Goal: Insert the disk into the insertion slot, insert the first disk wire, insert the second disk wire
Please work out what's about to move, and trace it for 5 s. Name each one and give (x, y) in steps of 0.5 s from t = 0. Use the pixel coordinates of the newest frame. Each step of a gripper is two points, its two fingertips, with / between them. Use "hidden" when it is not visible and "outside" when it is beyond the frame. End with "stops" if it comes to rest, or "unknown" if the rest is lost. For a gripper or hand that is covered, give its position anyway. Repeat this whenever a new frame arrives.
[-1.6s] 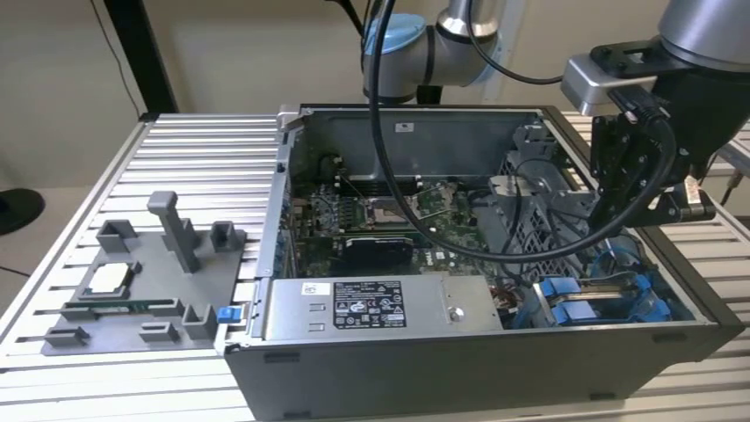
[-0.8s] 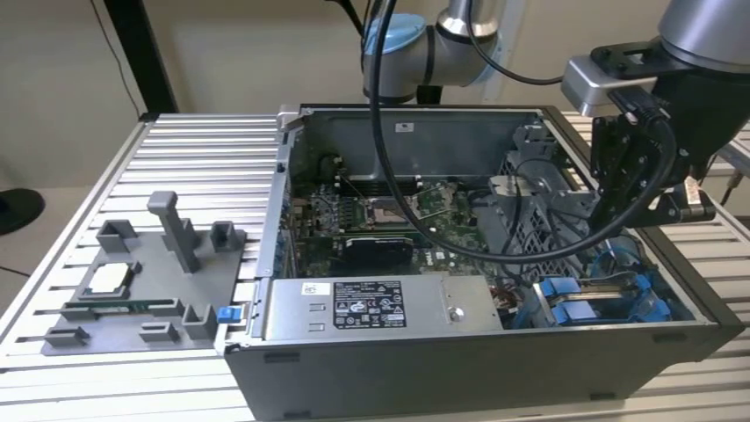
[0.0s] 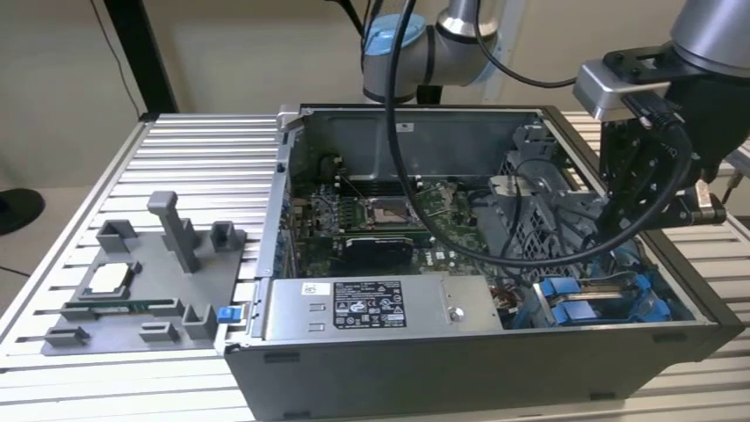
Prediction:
gripper: (608, 230)/(608, 230) (611, 236)/(611, 236) (619, 248)/(619, 248) (627, 261)/(627, 261) (633, 272)/(633, 272) (635, 275)/(635, 275) (635, 275)/(635, 275) (632, 276)/(632, 276) (639, 278)/(639, 278) (634, 274)/(634, 274) (628, 268)/(628, 268)

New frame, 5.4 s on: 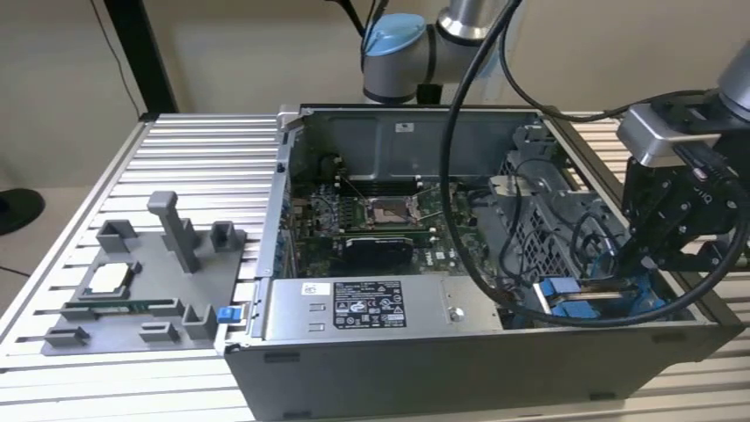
gripper: (627, 265)/(627, 265) (619, 262)/(619, 262) (618, 263)/(618, 263) (618, 266)/(618, 266) (616, 268)/(616, 268) (616, 269)/(616, 269) (618, 270)/(618, 270) (618, 271)/(618, 271) (617, 272)/(617, 272) (615, 274)/(615, 274) (612, 277)/(612, 277)

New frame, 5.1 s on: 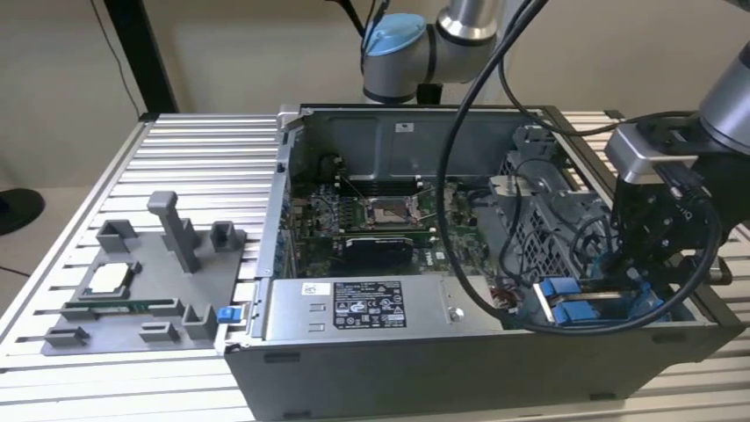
gripper: (607, 261)/(624, 290) (600, 238)/(640, 308) (600, 238)/(640, 308) (601, 236)/(641, 306) (605, 231)/(646, 301) (608, 225)/(651, 296) (609, 224)/(652, 295) (616, 223)/(660, 294) (618, 218)/(664, 289) (622, 217)/(668, 289) (625, 216)/(673, 290)

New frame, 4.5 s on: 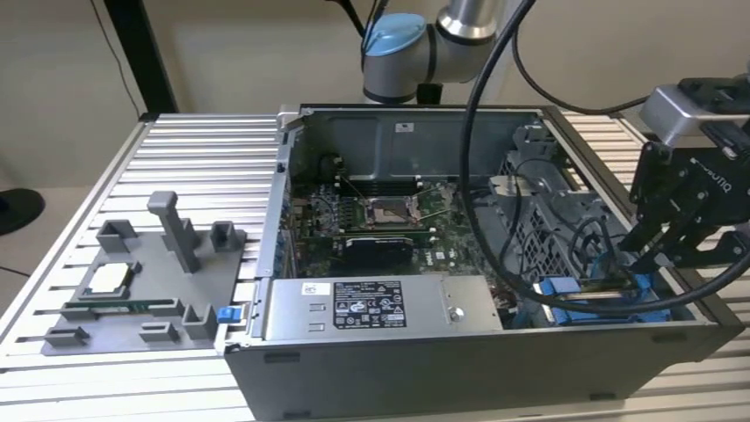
gripper: (622, 217)/(668, 289) (625, 216)/(673, 290) (627, 217)/(675, 292) (627, 217)/(675, 292) (627, 217)/(675, 292) (630, 220)/(678, 295) (634, 225)/(684, 303) (636, 228)/(687, 306) stops

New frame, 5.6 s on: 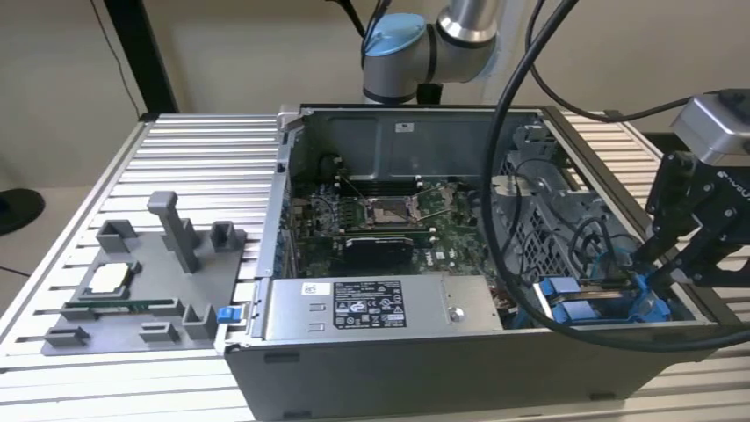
gripper: (634, 227)/(681, 305) (638, 223)/(684, 301) (643, 219)/(687, 297) (640, 214)/(680, 293) (640, 214)/(677, 294) (646, 218)/(682, 300) (647, 219)/(683, 302) (646, 219)/(681, 302) (644, 219)/(677, 301) (642, 217)/(673, 299) (640, 214)/(668, 295)

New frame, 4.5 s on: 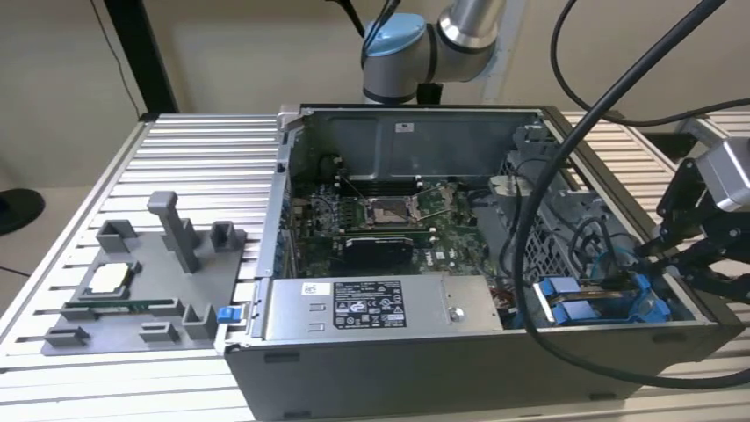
gripper: (642, 217)/(673, 299) (640, 214)/(668, 295) (639, 210)/(664, 291) (645, 245)/(645, 245) (648, 240)/(648, 240) (656, 251)/(656, 251) (662, 265)/(662, 265) (658, 265)/(658, 265) (654, 267)/(654, 267) (654, 221)/(675, 309) (654, 216)/(672, 303)

